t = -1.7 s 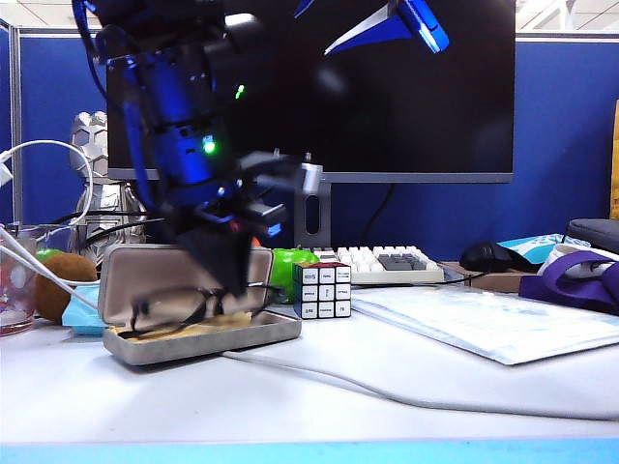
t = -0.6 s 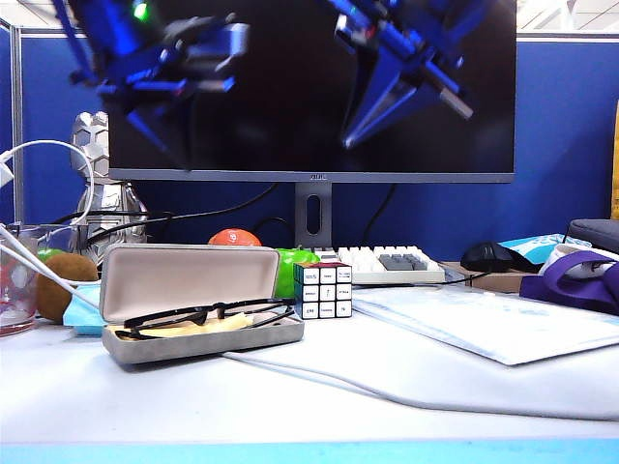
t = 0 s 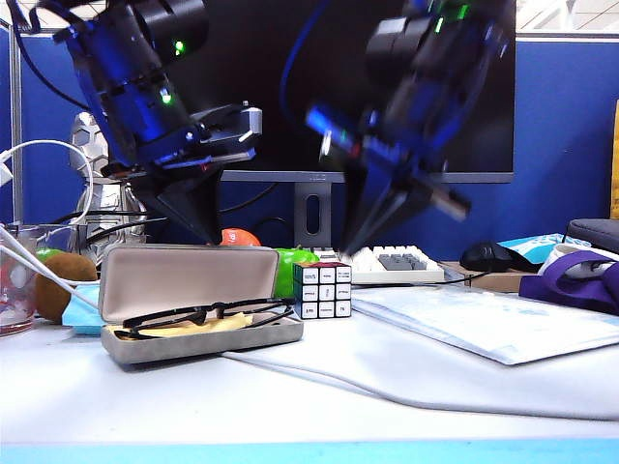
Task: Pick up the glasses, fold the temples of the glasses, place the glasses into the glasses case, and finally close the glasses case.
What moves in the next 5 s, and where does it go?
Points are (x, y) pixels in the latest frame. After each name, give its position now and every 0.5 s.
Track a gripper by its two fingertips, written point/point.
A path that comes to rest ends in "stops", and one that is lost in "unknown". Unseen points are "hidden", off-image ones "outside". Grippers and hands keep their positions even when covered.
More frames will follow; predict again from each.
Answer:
black-framed glasses: (206, 318) (207, 319) (209, 321) (210, 323) (209, 325) (208, 327) (208, 329) (204, 330) (202, 331) hidden hidden
gray glasses case: (197, 304) (199, 305) (201, 306) (202, 308) (202, 309) (200, 312) (200, 312) (196, 315) (190, 324) (184, 344) (184, 344)
light gray cable: (298, 368) (299, 370) (300, 373) (300, 376) (300, 379) (299, 382) stops
robot's left gripper: (221, 241)/(223, 241) (221, 247)/(222, 247) (213, 251)/(214, 251) (221, 251)/(222, 251) (222, 253)/(223, 252) (223, 255)/(224, 255) (224, 256)/(225, 256) (221, 258)/(223, 258) (223, 277)/(224, 277) (232, 296)/(233, 296) (241, 263)/(242, 262)
robot's right gripper: (341, 254)/(346, 256) (313, 302)/(314, 302) (312, 303)/(313, 303) (311, 301)/(312, 301) (322, 300)/(323, 300) (325, 302)/(326, 303) (322, 348)/(323, 348) (309, 350)/(310, 351) (302, 346)/(303, 347) (292, 337)/(292, 337) (304, 300)/(305, 301)

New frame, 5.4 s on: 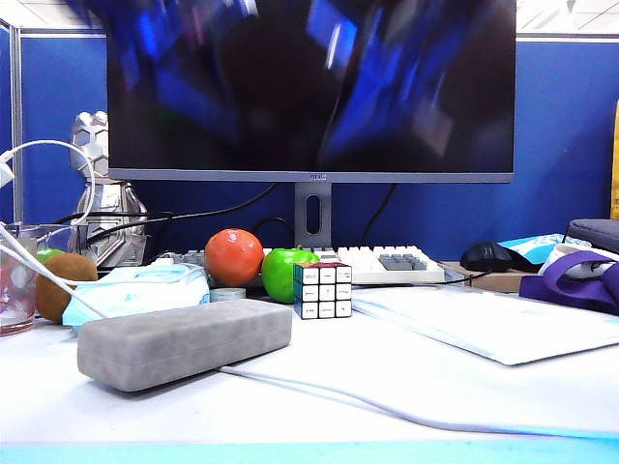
robot's left gripper: (242, 129)/(243, 128) outside outside outside outside outside outside outside stops
robot's right gripper: (322, 156)/(323, 156) outside outside (617, 140)/(617, 140) outside outside outside outside outside outside outside

